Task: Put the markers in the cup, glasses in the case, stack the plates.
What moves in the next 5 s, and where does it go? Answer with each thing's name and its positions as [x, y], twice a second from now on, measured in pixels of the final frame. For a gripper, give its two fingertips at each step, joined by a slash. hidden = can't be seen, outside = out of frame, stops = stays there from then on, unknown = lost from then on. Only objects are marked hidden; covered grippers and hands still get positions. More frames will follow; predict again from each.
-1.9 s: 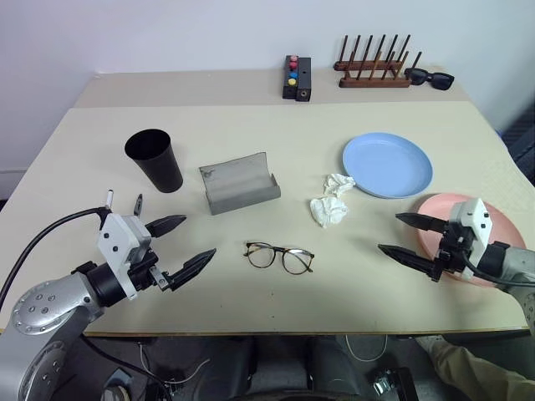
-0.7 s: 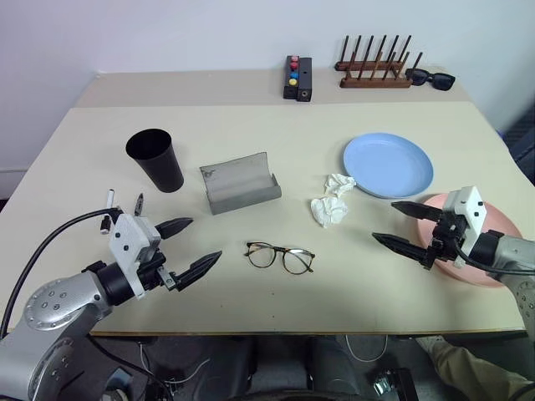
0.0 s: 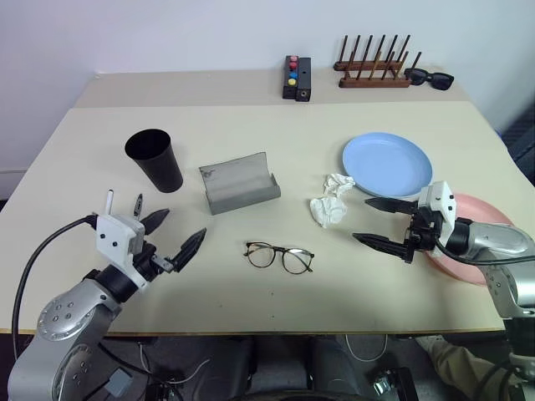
left gripper: [169, 210]/[206, 228] [142, 209]/[183, 221] [115, 209]/[160, 213] [102, 212]/[148, 215] [105, 217]/[150, 219] [112, 219]/[151, 218] [123, 221]/[137, 220] [125, 219]/[134, 218] [123, 219]/[131, 217] [121, 221]/[130, 219] [119, 223]/[131, 221]
right gripper: [364, 200]/[352, 235] [347, 187]/[336, 223] [329, 173]/[321, 211] [323, 174]/[317, 212] [320, 177]/[315, 215] [321, 179]/[316, 218] stops

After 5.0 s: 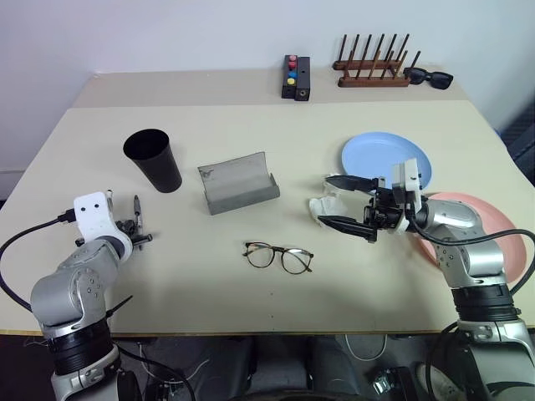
grey pen: [139, 221] [162, 216] [164, 215] [165, 215] [166, 214] [170, 213] hidden hidden [104, 165] [88, 128] [79, 81]
left gripper: [119, 223]/[131, 221] [104, 214]/[148, 213] [120, 212]/[163, 206] [134, 215]/[171, 206] [142, 218]/[174, 207] [151, 216]/[178, 206] [160, 214]/[172, 210] [162, 215]/[169, 212] [122, 183]/[129, 179] [85, 130]/[93, 126] [75, 82]/[84, 79]
right gripper: [325, 179]/[318, 217] [326, 178]/[318, 216] [326, 177]/[318, 214] [328, 175]/[319, 213] [332, 174]/[323, 213] [334, 172]/[326, 212] [334, 170]/[325, 209] [332, 168]/[324, 206] [332, 165]/[324, 203] [331, 155]/[322, 190] [329, 136]/[318, 169]

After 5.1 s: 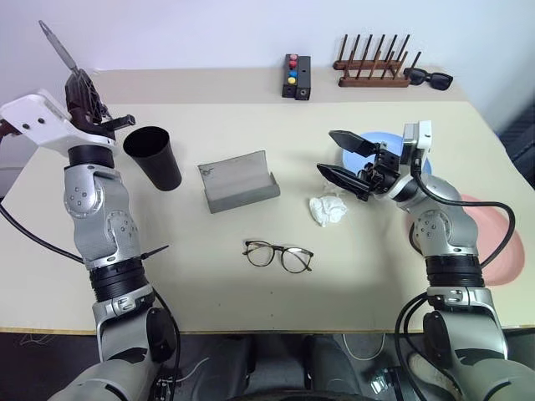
grey pen: [77, 72] [98, 79] [111, 87] [125, 105] hidden [150, 155] stops
white marker with black cap: hidden hidden hidden [102, 212] [100, 213] [95, 216] [95, 216] [96, 216] [91, 212] [82, 207] [49, 181]
left gripper: [74, 73]/[82, 69] [94, 78]/[102, 76] [106, 86]/[115, 85] [117, 105]/[132, 104] [82, 101]/[127, 100] [6, 93]/[41, 87] [34, 142]/[73, 140] [63, 191]/[106, 194] [72, 202]/[107, 205] [70, 200]/[90, 199] [44, 179]/[52, 175]
right gripper: [329, 133]/[317, 165] [326, 132]/[314, 165] [326, 132]/[314, 165] [327, 136]/[314, 169] [326, 138]/[314, 171] [324, 148]/[313, 182] [320, 164]/[313, 201] [315, 181]/[313, 221] [311, 181]/[310, 223] [311, 179]/[309, 221] [311, 176]/[310, 218]

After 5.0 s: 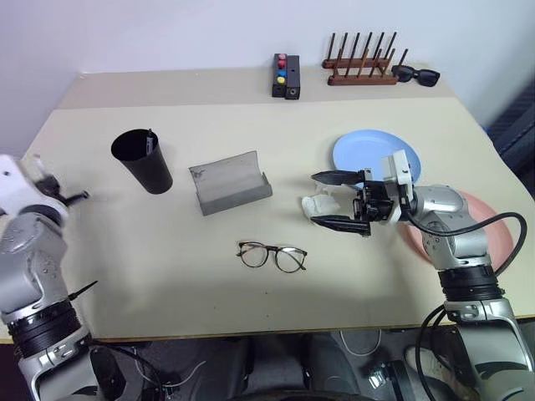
white marker with black cap: [49, 181] [19, 106] [79, 75] [118, 96] hidden hidden hidden hidden hidden hidden hidden
left gripper: [44, 179]/[52, 175] [12, 101]/[19, 98] [71, 68]/[80, 65] [111, 86]/[124, 86] [108, 92]/[138, 95] [104, 97]/[151, 104] [96, 83]/[145, 87] [151, 85]/[191, 101] [187, 107]/[215, 130] [203, 137]/[219, 163] [219, 166]/[223, 195]
right gripper: [311, 176]/[310, 218] [309, 164]/[305, 205] [312, 161]/[306, 201] [317, 159]/[309, 199] [317, 159]/[309, 199] [317, 159]/[309, 199] [321, 159]/[311, 197] [336, 155]/[321, 192] [341, 159]/[325, 194] [341, 168]/[326, 204] [341, 176]/[327, 213]

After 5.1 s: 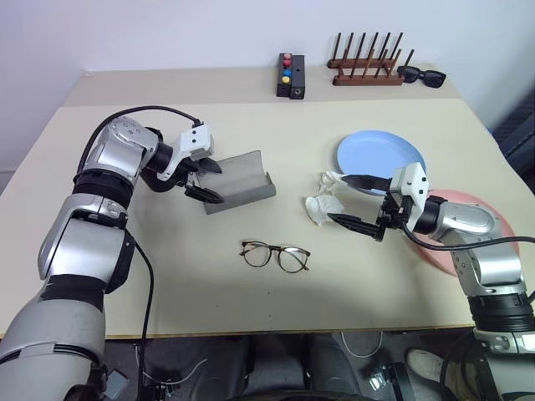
grey glasses case: [235, 182] [232, 183] [231, 182] [235, 181] [241, 186] [245, 193] [248, 199] [252, 205] stops
left gripper: [222, 172]/[224, 201] [225, 181]/[222, 207] [227, 192]/[226, 204] [225, 197]/[226, 204] [227, 202]/[229, 209] [231, 208]/[233, 216] [234, 215]/[237, 222] [238, 221]/[242, 228] [242, 218]/[245, 233] [245, 212]/[247, 240] [245, 197]/[249, 231]
right gripper: [341, 178]/[327, 215] [340, 178]/[326, 215] [341, 177]/[326, 213] [339, 175]/[325, 211] [339, 174]/[324, 211] [338, 175]/[323, 211] [337, 175]/[323, 211] [337, 175]/[323, 211] [337, 175]/[323, 211] [337, 175]/[323, 211] [353, 190]/[341, 227]

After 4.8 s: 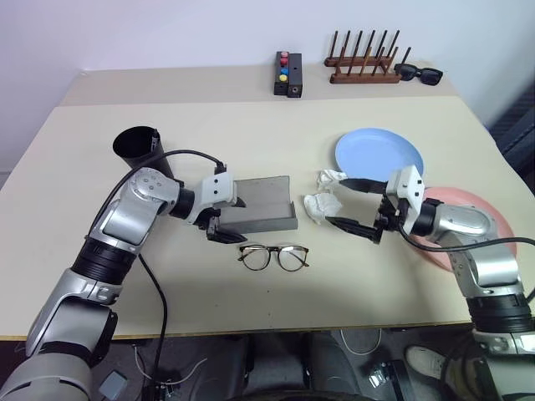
tortoiseshell eyeglasses: [273, 257] [273, 257] [273, 257] [273, 257] [273, 257] [273, 257] [273, 257] [275, 259] [278, 256] [282, 251] [285, 239]
left gripper: [247, 206]/[248, 240] [243, 184]/[250, 218] [256, 211]/[251, 247] [264, 216]/[257, 249] [270, 226]/[262, 249] [272, 236]/[265, 252] [279, 240]/[270, 256] [283, 246]/[275, 263] [283, 247]/[275, 263] [287, 246]/[283, 254] [290, 236]/[287, 242]
right gripper: [339, 181]/[325, 218] [374, 202]/[364, 241] [389, 212]/[380, 252] [385, 207]/[374, 247] [381, 204]/[370, 244] [381, 203]/[369, 243] [380, 204]/[368, 243] [379, 205]/[367, 244] [379, 204]/[366, 243] stops

